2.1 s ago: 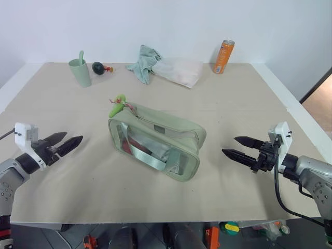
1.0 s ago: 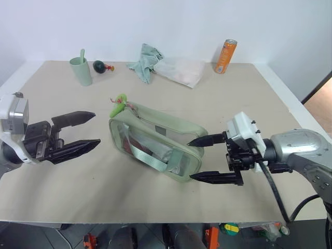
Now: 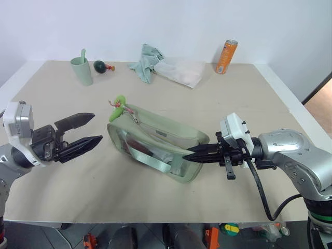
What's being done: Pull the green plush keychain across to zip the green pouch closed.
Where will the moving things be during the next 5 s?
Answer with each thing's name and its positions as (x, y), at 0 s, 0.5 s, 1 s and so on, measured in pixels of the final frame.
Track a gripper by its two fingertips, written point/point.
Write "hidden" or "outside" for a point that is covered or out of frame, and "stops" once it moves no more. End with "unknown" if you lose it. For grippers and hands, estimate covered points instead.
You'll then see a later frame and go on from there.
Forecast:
green zippered pouch: (158, 143) (164, 142) (171, 142) stops
green plush keychain: (118, 108) (122, 110) (127, 113) stops
left gripper: (95, 115)/(103, 136) (93, 111)/(102, 128) (90, 107)/(101, 119) (102, 107)/(112, 116) (108, 103)/(115, 115) (111, 104)/(114, 125) (116, 108)/(120, 127) (112, 105)/(120, 113) (117, 103)/(123, 107) (119, 92)/(121, 93) (118, 107)/(120, 108)
right gripper: (186, 149)/(182, 157) (187, 139)/(188, 156) (185, 133)/(191, 161) (194, 129)/(202, 162) (208, 130)/(212, 162) (214, 137)/(213, 161) (214, 144)/(211, 156) (214, 145)/(210, 151) stops

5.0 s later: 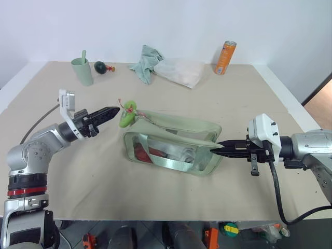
green plush keychain: (128, 114) (129, 114) (138, 115) (151, 116) (161, 114) (161, 116) (161, 116) (162, 116) (165, 119) stops
left gripper: (118, 107)/(120, 108) (122, 114)/(128, 117) (131, 114)/(137, 120) (143, 111)/(149, 122) (145, 110)/(151, 125) (117, 123)/(122, 137) (123, 131)/(126, 140) (128, 134)/(132, 137) (130, 137)/(134, 140) stops
right gripper: (213, 145)/(210, 150) (213, 145)/(210, 150) (213, 144)/(209, 150) (212, 144)/(209, 149) (212, 143)/(208, 149) (211, 143)/(208, 148) (211, 142)/(207, 151) (214, 133)/(209, 150) (215, 100)/(210, 131) (179, 93)/(177, 127) (170, 100)/(172, 134)

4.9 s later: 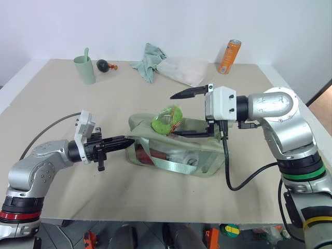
green plush keychain: (167, 120) (166, 119) (165, 118) (165, 115) (166, 112) (167, 111) (167, 113) (167, 113) (167, 111) (177, 110) (198, 126)
right gripper: (170, 98)/(172, 132) (169, 99)/(171, 133) (168, 99)/(169, 132) (168, 101)/(169, 124) (171, 108)/(171, 117) (172, 108)/(172, 120) (169, 103)/(171, 136) (163, 105)/(167, 131) (168, 108)/(169, 122) (179, 109)/(179, 116) (199, 125)/(199, 130)

